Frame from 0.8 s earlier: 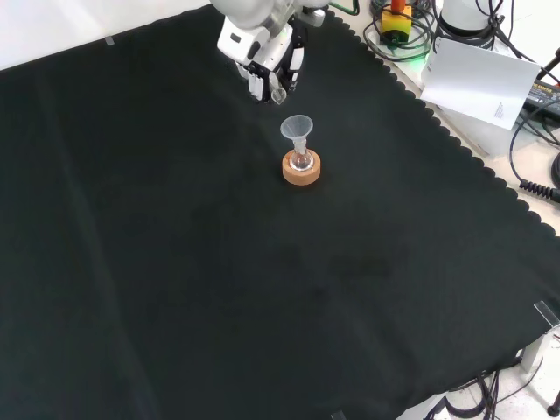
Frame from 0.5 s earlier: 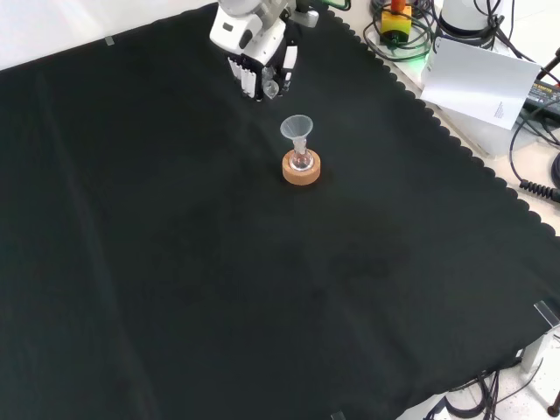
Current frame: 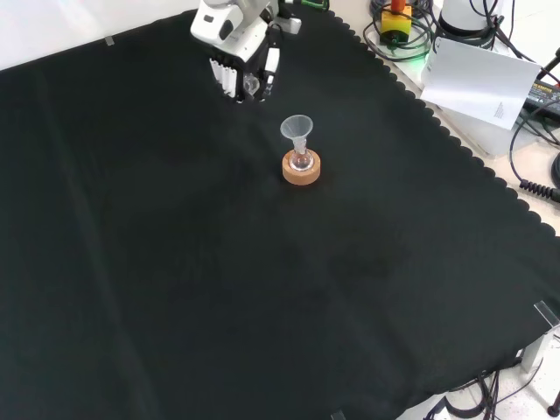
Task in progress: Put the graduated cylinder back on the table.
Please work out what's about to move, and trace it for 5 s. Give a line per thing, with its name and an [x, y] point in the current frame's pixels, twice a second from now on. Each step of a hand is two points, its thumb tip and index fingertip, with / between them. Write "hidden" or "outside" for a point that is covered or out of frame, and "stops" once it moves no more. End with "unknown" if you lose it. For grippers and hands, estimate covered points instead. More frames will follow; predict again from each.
clear graduated cylinder: [251, 86] [224, 107] [200, 125] [184, 135] [177, 143] [175, 150] [174, 156] [177, 158] [179, 157] [178, 155] [177, 153]
five-fingered robot hand: [263, 97]/[242, 99] [236, 116]/[213, 118] [211, 132]/[188, 134] [193, 142]/[173, 145] [187, 150]/[167, 154] [184, 157]/[166, 162] [184, 163]/[166, 168] [187, 165]/[169, 171] [190, 161]/[167, 169] [189, 152]/[157, 161] [188, 146]/[150, 157]

